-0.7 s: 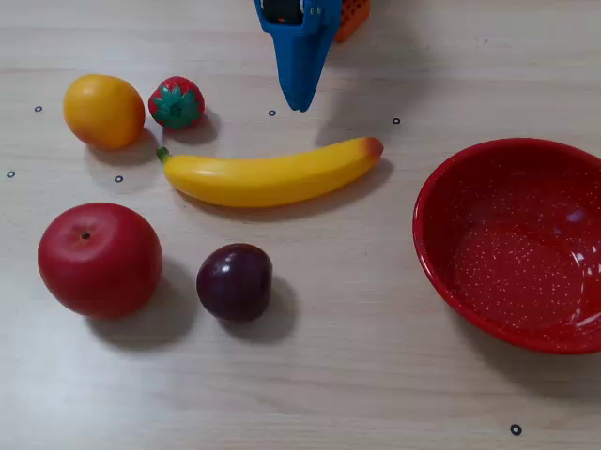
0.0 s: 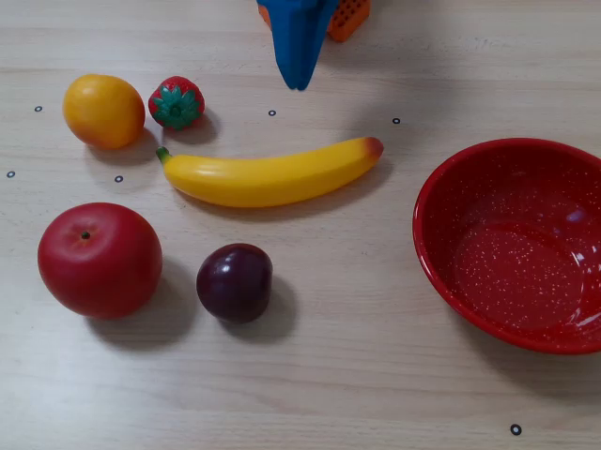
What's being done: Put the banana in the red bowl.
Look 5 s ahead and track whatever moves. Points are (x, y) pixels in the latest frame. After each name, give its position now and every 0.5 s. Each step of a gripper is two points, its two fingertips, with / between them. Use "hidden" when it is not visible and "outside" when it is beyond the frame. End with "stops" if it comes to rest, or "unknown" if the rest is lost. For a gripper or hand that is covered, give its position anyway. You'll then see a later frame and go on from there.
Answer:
yellow banana: (272, 178) (272, 178) (272, 178) (272, 178) (272, 178) (272, 173) (272, 142) (307, 102) (432, 127) (519, 160) (540, 205)
blue robot gripper: (301, 89)/(292, 88) (270, 94)/(259, 118) (239, 99)/(225, 147) (261, 122)/(260, 176) (279, 143)/(287, 205) (276, 150)/(283, 222) (279, 128)/(286, 183) (317, 87)/(330, 147) (438, 102)/(481, 159) (519, 130)/(582, 183) (525, 172)/(585, 213)

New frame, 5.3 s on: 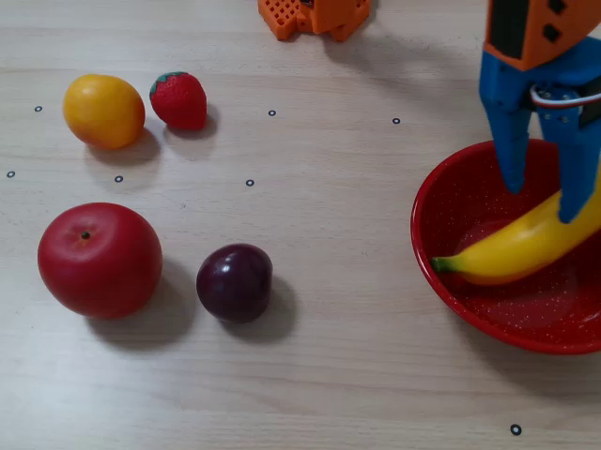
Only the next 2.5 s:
blue robot gripper: (515, 191)/(565, 221) (440, 117)/(471, 145) (366, 43)/(377, 69) (328, 52)/(324, 50) (317, 94)/(310, 91) (317, 123)/(310, 120)

